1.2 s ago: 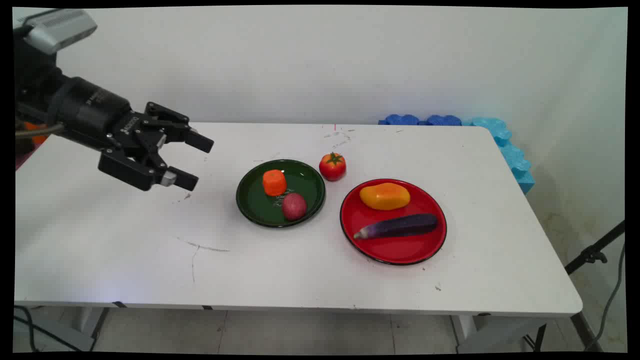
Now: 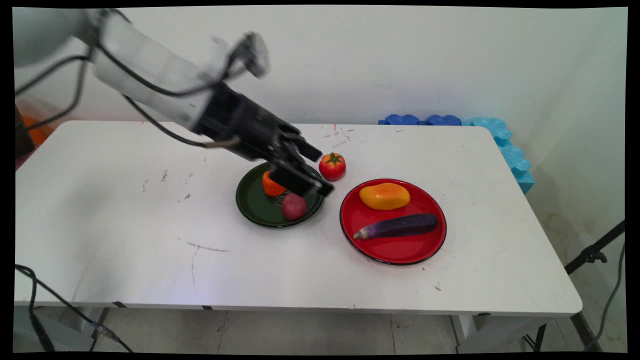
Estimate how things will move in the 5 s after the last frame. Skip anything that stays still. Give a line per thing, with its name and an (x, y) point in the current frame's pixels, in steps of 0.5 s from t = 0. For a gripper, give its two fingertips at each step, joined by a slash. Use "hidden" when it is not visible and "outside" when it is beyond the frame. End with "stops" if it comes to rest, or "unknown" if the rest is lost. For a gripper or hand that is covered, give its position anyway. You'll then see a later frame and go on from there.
purple eggplant: (398, 226) (398, 226) (398, 226) (398, 226) (398, 226) (399, 228) (394, 213) (357, 210) (326, 219) (319, 233) (319, 244)
black robot gripper: (319, 156)/(331, 190) (348, 178)/(362, 211) (365, 194)/(377, 225) (377, 206)/(386, 232) (388, 217)/(394, 236) (389, 217)/(394, 231) (386, 202)/(386, 217) (351, 199)/(347, 213) (321, 208)/(314, 221) (315, 223)/(307, 236) (318, 231)/(309, 247)

